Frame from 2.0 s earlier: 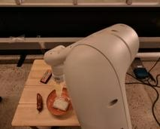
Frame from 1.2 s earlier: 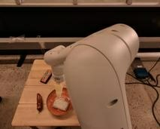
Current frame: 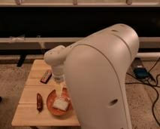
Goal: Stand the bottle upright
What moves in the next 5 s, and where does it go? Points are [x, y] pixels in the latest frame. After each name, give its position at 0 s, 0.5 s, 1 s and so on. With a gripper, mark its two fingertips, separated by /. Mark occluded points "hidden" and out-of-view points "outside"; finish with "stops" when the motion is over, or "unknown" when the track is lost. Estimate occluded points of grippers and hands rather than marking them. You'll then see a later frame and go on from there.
small white bottle: hidden hidden [88, 82] [88, 82] hidden hidden hidden hidden hidden hidden [88, 74]
robot's right gripper: [60, 97]/[64, 82] [64, 96]/[66, 80] [77, 90]/[72, 76] [80, 92]/[75, 77] [82, 93]/[77, 79] [81, 94]/[77, 81] [81, 92]/[79, 85] [79, 88]/[79, 87] [78, 83]/[77, 82] [77, 78]/[77, 77] [76, 75]/[76, 74]

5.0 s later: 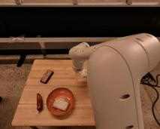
small white bottle: [88, 74] [88, 73] [88, 73] [88, 72] [87, 72] [87, 72] [88, 72] [89, 71] [90, 72] [91, 72] [93, 72]
robot's right gripper: [76, 75]/[76, 74] [76, 74]/[75, 73] [77, 72]/[77, 71] [78, 69]/[78, 68] [79, 69]/[79, 68] [79, 67]/[79, 66] [82, 66]/[82, 65] [84, 65]/[84, 64] [87, 65]/[87, 64] [87, 69]/[90, 61] [88, 72]/[92, 60]

